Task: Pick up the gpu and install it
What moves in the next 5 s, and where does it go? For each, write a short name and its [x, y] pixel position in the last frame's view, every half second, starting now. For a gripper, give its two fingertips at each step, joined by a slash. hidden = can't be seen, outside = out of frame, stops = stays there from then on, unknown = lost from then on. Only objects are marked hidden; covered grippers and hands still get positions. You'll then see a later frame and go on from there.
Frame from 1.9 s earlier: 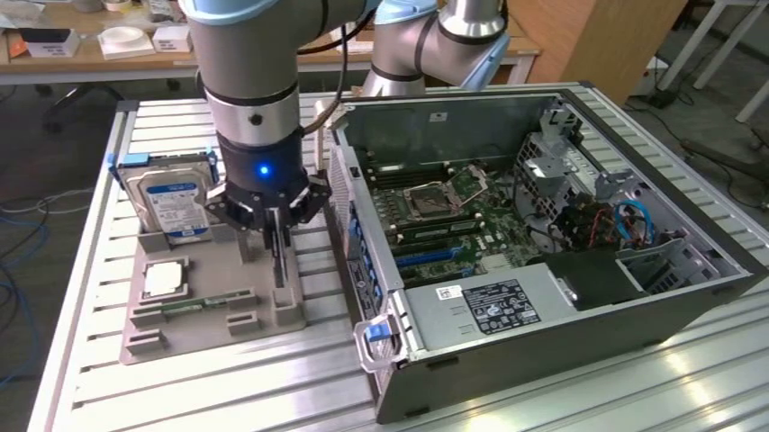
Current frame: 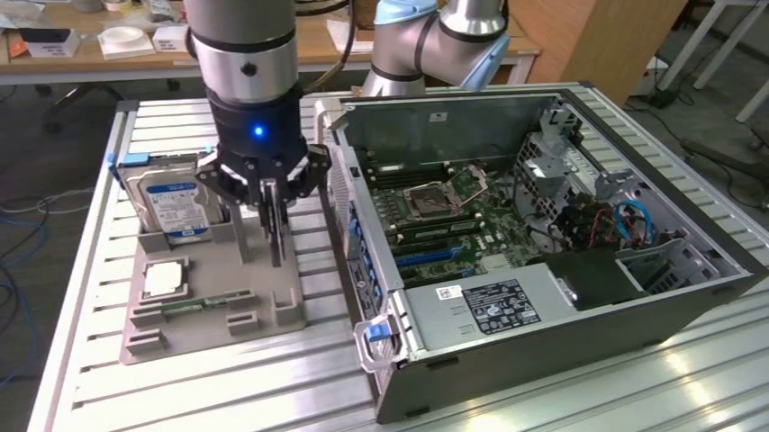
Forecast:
graphics card: [273, 209] [271, 200] [270, 190] [269, 180] [267, 169] [265, 156] [262, 143] [260, 131] [260, 122] [260, 119] [271, 119]
gripper: [282, 220]/[267, 222] [281, 210]/[265, 212] [280, 202]/[264, 204] [279, 193]/[263, 194] [278, 180]/[261, 182] [276, 167]/[258, 169] [275, 155]/[257, 156] [273, 143]/[255, 145] [272, 132]/[253, 133] stops

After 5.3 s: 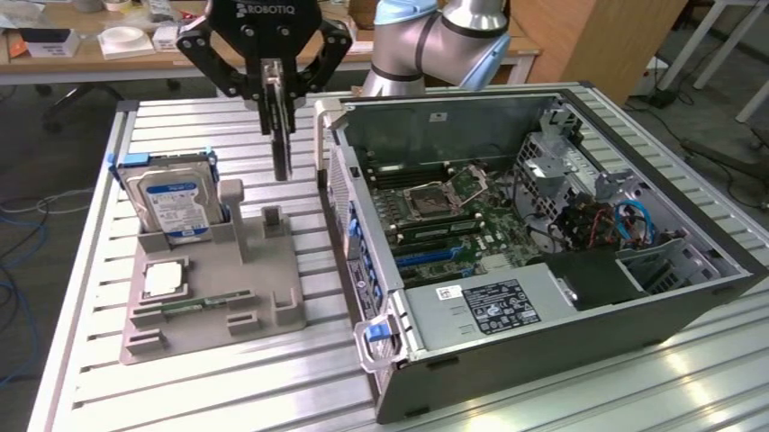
graphics card: [278, 119] [292, 119] [306, 119] [321, 119] [335, 119] [348, 119] [359, 120] [371, 121] [381, 123] [391, 123] [401, 123]
gripper: [286, 131]/[267, 132] [302, 131]/[283, 132] [316, 131]/[298, 132] [329, 130]/[311, 131] [341, 130]/[324, 131] [352, 131]/[335, 132] [362, 131]/[345, 133] [372, 132]/[356, 133] [383, 133]/[367, 134] [393, 133]/[377, 134] [403, 133]/[387, 134]

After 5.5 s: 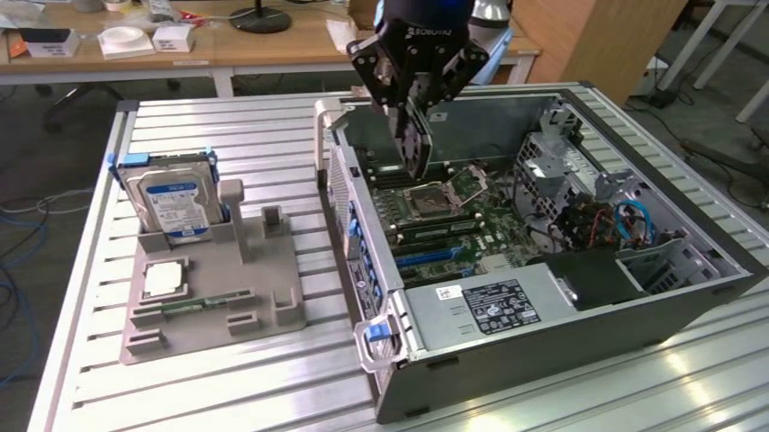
graphics card: [411, 124] [422, 124] [434, 125] [444, 126] [453, 126] [462, 127] [470, 129] [479, 130] [487, 132] [496, 133] [498, 133]
gripper: [413, 134]/[398, 135] [423, 134]/[408, 135] [433, 134]/[418, 135] [442, 134]/[428, 136] [452, 135]/[438, 136] [461, 136]/[447, 137] [470, 136]/[457, 138] [479, 137]/[466, 138] [488, 137]/[475, 138] [497, 138]/[484, 139] [502, 138]/[490, 139]

